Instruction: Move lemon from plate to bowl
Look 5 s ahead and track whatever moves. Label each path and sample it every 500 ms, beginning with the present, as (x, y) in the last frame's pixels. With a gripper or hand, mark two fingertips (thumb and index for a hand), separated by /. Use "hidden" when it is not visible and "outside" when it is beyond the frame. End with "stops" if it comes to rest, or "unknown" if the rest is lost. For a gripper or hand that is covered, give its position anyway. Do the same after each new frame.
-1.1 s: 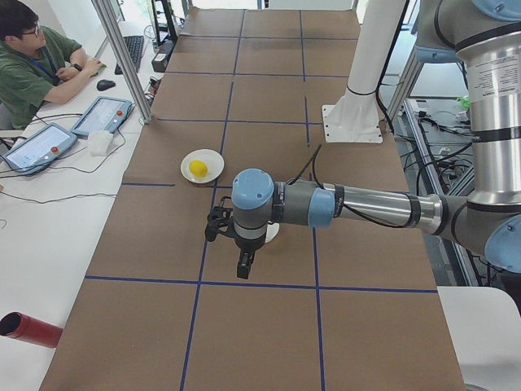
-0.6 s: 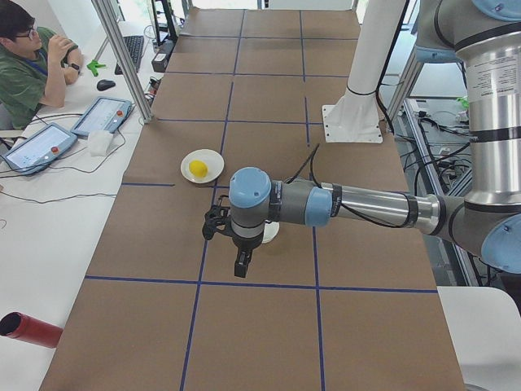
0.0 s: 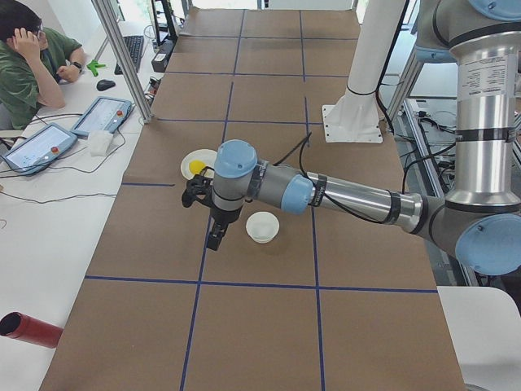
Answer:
yellow lemon: (198, 169) (198, 169) (198, 169) (198, 169) (198, 169) (198, 169) (198, 169) (191, 163) (190, 162) (213, 180) (239, 206)
black robot gripper: (211, 249)/(217, 235) (197, 213)/(203, 201) (183, 177)/(189, 167) (182, 170)/(187, 160) (185, 173)/(190, 163) (188, 175)/(193, 166) (190, 175)/(193, 167) (188, 171)/(190, 162) (191, 171)/(192, 160) (216, 191)/(216, 180) (243, 217)/(244, 205)
human hand on the left: (36, 36)/(24, 29) (38, 37)/(34, 29) (40, 37)/(44, 29) (39, 36)/(45, 27) (38, 35)/(42, 24) (40, 36)/(45, 25) (50, 39)/(56, 32) (65, 52)/(72, 52) (78, 64)/(84, 71) stops
human hand on the right: (59, 70)/(59, 77) (61, 70)/(60, 77) (63, 70)/(62, 78) (64, 70)/(63, 78) (64, 70)/(63, 78) (65, 71)/(66, 79) (69, 74)/(71, 82) (71, 75)/(74, 83) stops

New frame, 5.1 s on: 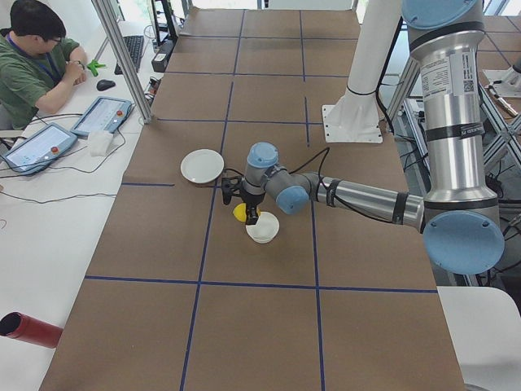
yellow lemon: (246, 213) (253, 220) (261, 226) (263, 228) (263, 228) hidden hidden hidden hidden hidden hidden
black robot gripper: (251, 224)/(252, 213) (257, 230)/(258, 219) (264, 235)/(264, 225) (259, 238)/(260, 225) (253, 245)/(256, 230) (253, 268)/(257, 251) (253, 290)/(257, 273) (252, 291)/(256, 274) (250, 289)/(254, 272) stops

